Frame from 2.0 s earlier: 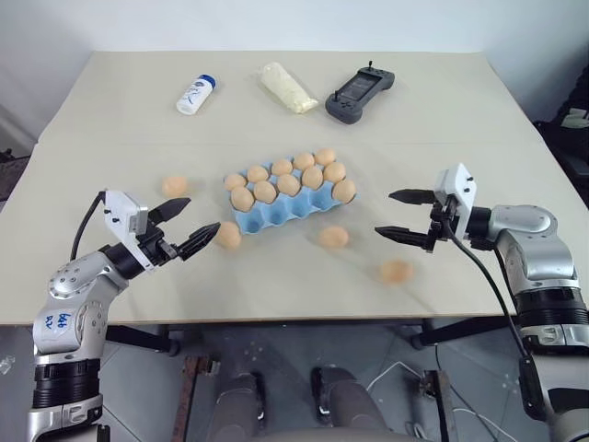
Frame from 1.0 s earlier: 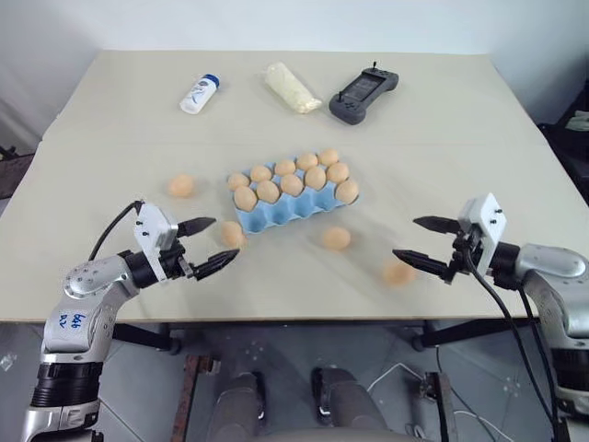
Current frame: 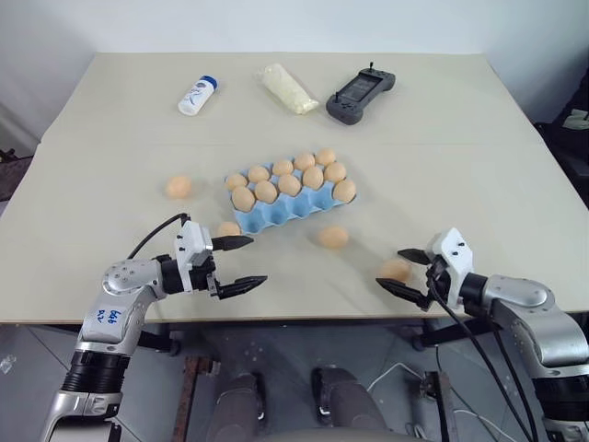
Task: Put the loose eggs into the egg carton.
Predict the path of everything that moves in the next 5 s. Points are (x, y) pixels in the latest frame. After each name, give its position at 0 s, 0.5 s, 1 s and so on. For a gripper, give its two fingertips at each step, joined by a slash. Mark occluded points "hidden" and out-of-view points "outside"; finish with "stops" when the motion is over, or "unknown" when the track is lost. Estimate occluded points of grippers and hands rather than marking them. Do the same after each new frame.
brown egg: (396, 272) (399, 255) (351, 211) (313, 188) (320, 198) (320, 198) (320, 198) (324, 199) (321, 199) (319, 198) (317, 197)
brown egg: (333, 238) (333, 238) (333, 238) (333, 238) (333, 238) (333, 238) (333, 238) (336, 238) (334, 226) (320, 188) (294, 203)
left gripper: (254, 239)/(268, 277) (251, 239)/(268, 275) (239, 225)/(261, 258) (231, 214)/(255, 246) (230, 213)/(254, 245) (232, 215)/(255, 249) (229, 234)/(248, 267) (227, 250)/(246, 284) (224, 247)/(245, 280) (209, 227)/(236, 259) (189, 231)/(218, 262)
right gripper: (397, 252)/(375, 279) (398, 244)/(382, 262) (353, 200)/(335, 218) (315, 177)/(298, 195) (317, 165)/(297, 197) (370, 217)/(359, 252) (376, 227)/(364, 263) (332, 215)/(313, 244) (329, 215)/(318, 231) (316, 173)/(301, 192) (292, 176)/(272, 203)

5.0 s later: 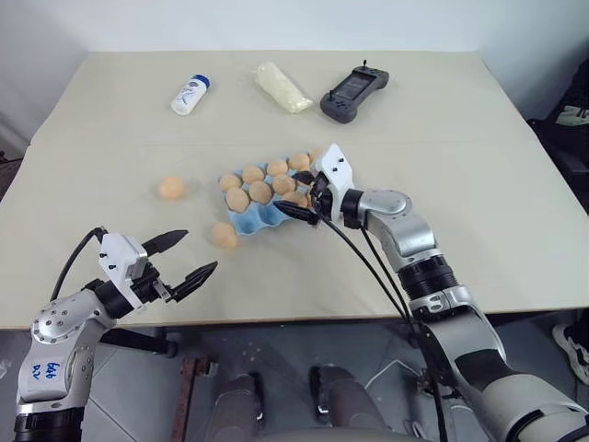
brown egg: (317, 197) (319, 198) (319, 198) (321, 198) (324, 199) stops
brown egg: (225, 235) (225, 235) (225, 235) (230, 234) (232, 234) (232, 234) (228, 236) (235, 217) (264, 192) (280, 204) (280, 207)
brown egg: (171, 188) (174, 188) (174, 188) (180, 187) (182, 186) stops
left gripper: (189, 231)/(218, 262) (154, 205)/(194, 229) (89, 229)/(138, 217) (150, 229)/(195, 224) (212, 220)/(252, 227) (214, 222)/(253, 230) (212, 227)/(246, 231) (223, 209)/(253, 216) (260, 177)/(287, 191) (271, 184)/(300, 203) (220, 223)/(255, 240)
right gripper: (292, 176)/(272, 203) (308, 160)/(294, 198) (348, 196)/(349, 235) (354, 197)/(355, 233) (356, 192)/(356, 229) (355, 196)/(355, 233) (355, 195)/(356, 233) (357, 193)/(356, 231) (358, 191)/(357, 228) (361, 190)/(359, 228) (360, 186)/(358, 223)

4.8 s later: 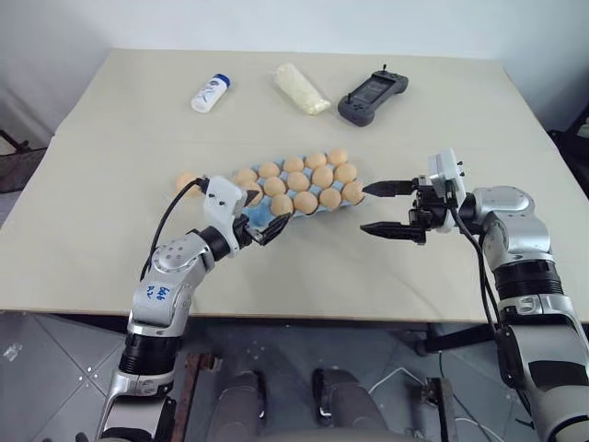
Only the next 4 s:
brown egg: (187, 184) (185, 185) (183, 185) (181, 186) (192, 185) (221, 182) (244, 197) (255, 214) (253, 215)
left gripper: (259, 192)/(291, 213) (163, 270)/(201, 281) (158, 225)/(196, 233) (154, 181)/(192, 185) (175, 163)/(209, 169) (208, 169)/(238, 178) (237, 175)/(264, 190) (244, 173)/(270, 193) (217, 181)/(242, 203)
right gripper: (362, 190)/(360, 227) (358, 180)/(356, 217) (354, 179)/(352, 216) (350, 177)/(349, 214) (349, 176)/(347, 214) (349, 176)/(347, 214) (349, 179)/(347, 216) (351, 182)/(349, 219) (355, 181)/(353, 219)

